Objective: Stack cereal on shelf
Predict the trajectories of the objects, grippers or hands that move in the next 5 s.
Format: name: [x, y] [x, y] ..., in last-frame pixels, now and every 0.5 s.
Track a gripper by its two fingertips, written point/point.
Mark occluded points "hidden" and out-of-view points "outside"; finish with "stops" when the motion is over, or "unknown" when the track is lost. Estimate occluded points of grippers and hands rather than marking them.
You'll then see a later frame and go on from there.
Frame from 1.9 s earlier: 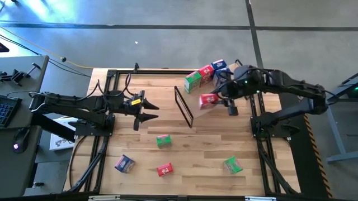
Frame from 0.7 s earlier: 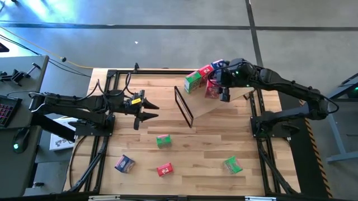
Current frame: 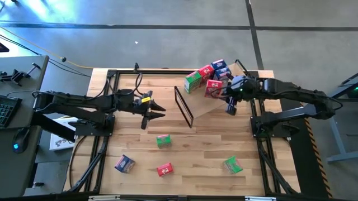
red cereal box: [213, 89] [211, 87] [210, 86] [210, 85] [210, 85] [209, 84] stops
robot's right gripper: [220, 98]/[221, 95] [218, 90]/[218, 89] [214, 95]/[214, 94] [214, 89]/[214, 88] [226, 86]/[226, 86] [229, 79]/[229, 78] [230, 74]/[230, 74] [224, 87]/[224, 87] [222, 84]/[222, 83] [224, 86]/[225, 86] [216, 85]/[216, 84]

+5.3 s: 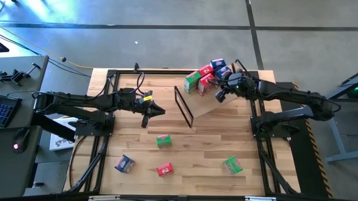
robot's right gripper: [218, 81]/[218, 81] [219, 79]/[219, 79] [202, 94]/[202, 93] [199, 89]/[200, 89] [201, 86]/[202, 86] [203, 84]/[204, 84] [201, 93]/[204, 90] [222, 136]/[228, 129] [234, 158]/[243, 152] [231, 166]/[240, 160] [233, 168]/[240, 163]

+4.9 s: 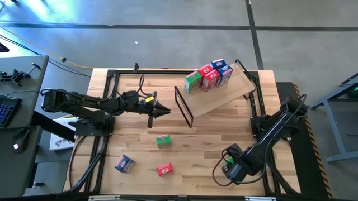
green cereal box: [230, 165] [228, 160] [215, 124] [204, 99] [201, 95] [200, 91] [200, 90] stops
robot's left gripper: [171, 111]/[170, 112] [171, 111]/[170, 112] [171, 111]/[170, 112] [171, 111]/[170, 112] [171, 111]/[170, 112] [171, 111]/[170, 112] [171, 111]/[170, 112] [170, 111]/[170, 113] [170, 112]/[170, 113] [170, 120]/[169, 122] [159, 133]/[159, 142]
robot's right gripper: [233, 168]/[241, 163] [231, 163]/[235, 160] [222, 124]/[222, 118] [210, 100]/[208, 95] [207, 97]/[205, 90] [203, 91]/[202, 82] [213, 94]/[214, 90] [208, 92]/[208, 91] [206, 90]/[206, 89] [207, 104]/[207, 104] [207, 108]/[207, 108]

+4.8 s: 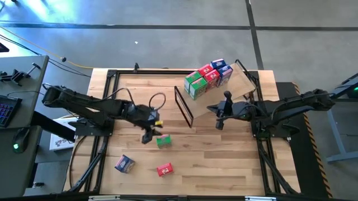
green cereal box: [164, 141] [164, 141] [165, 141] [168, 138] [180, 122] [187, 115] [193, 109] [198, 103] [198, 104] [198, 104] [200, 101]
robot's left gripper: [163, 128]/[162, 135] [159, 134]/[160, 145] [159, 135]/[160, 144] [164, 136]/[164, 141] [175, 111]/[176, 117] [193, 98]/[195, 103] [195, 97]/[198, 104] [195, 94]/[198, 103] [187, 107]/[187, 111] [191, 106]/[191, 108] [191, 104]/[192, 105]
robot's right gripper: [207, 107]/[207, 107] [207, 109]/[207, 109] [207, 109]/[207, 109] [207, 111]/[207, 111] [209, 119]/[209, 119] [211, 124]/[211, 124] [211, 124]/[211, 124] [211, 125]/[211, 125] [209, 123]/[209, 123] [201, 113]/[201, 113] [203, 105]/[203, 105]

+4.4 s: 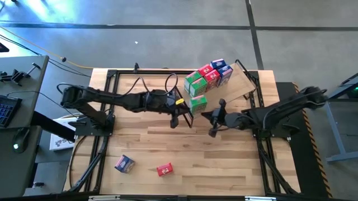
green cereal box: [198, 104] [199, 102] [201, 99] [202, 96] stops
robot's left gripper: [190, 108]/[190, 110] [191, 103]/[192, 105] [192, 100]/[192, 101] [194, 101]/[195, 102] [193, 99]/[194, 101] [193, 97]/[193, 98] [192, 96]/[193, 98] [185, 115]/[185, 116] [168, 144]/[168, 151] [161, 164]/[164, 176] [159, 163]/[163, 175]
robot's right gripper: [201, 114]/[201, 114] [203, 106]/[203, 106] [202, 107]/[202, 107] [203, 102]/[203, 102] [203, 101]/[203, 101] [202, 104]/[202, 104] [202, 104]/[202, 104] [202, 114]/[202, 114] [205, 130]/[205, 130] [207, 136]/[207, 136] [207, 136]/[207, 136]

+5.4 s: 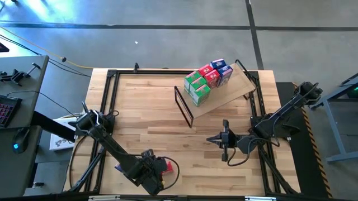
red cereal box: [164, 169] [184, 155] [204, 141] [205, 138] [201, 137] [186, 141] [194, 141] stops
robot's left gripper: [159, 163]/[162, 174] [169, 158]/[171, 165] [197, 136]/[198, 143] [198, 133]/[199, 139] [196, 131]/[197, 137] [190, 133]/[192, 141] [186, 137]/[187, 146] [178, 144]/[180, 148] [181, 142]/[181, 144] stops
robot's right gripper: [207, 140]/[207, 140] [208, 140]/[208, 140] [219, 133]/[219, 133] [220, 132]/[220, 132] [217, 132]/[217, 132] [216, 133]/[216, 133] [215, 141]/[215, 134] [213, 146]/[213, 137] [211, 141]/[210, 133] [205, 143]/[204, 134] [203, 146]/[202, 137]

